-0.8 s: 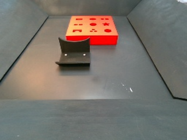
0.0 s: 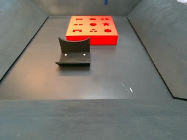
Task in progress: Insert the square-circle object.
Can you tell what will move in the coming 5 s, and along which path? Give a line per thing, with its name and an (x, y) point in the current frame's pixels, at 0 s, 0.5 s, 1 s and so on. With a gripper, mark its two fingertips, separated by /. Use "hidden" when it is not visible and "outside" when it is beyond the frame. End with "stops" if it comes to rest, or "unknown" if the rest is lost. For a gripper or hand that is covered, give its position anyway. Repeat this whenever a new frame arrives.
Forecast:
blue two-pronged square-circle peg: (106, 1) (106, 4) (105, 6) (106, 7) (106, 7) (107, 8) (105, 8) (106, 9) (104, 9) (107, 9) (104, 13)
robot gripper: outside outside (108, 1)/(103, 1) (108, 2)/(104, 1) (108, 4)/(105, 2) (108, 5)/(106, 3) (106, 5)/(105, 4) (107, 6)/(106, 5) (105, 7)/(104, 5) (107, 8)/(106, 6) (104, 11)/(104, 10)

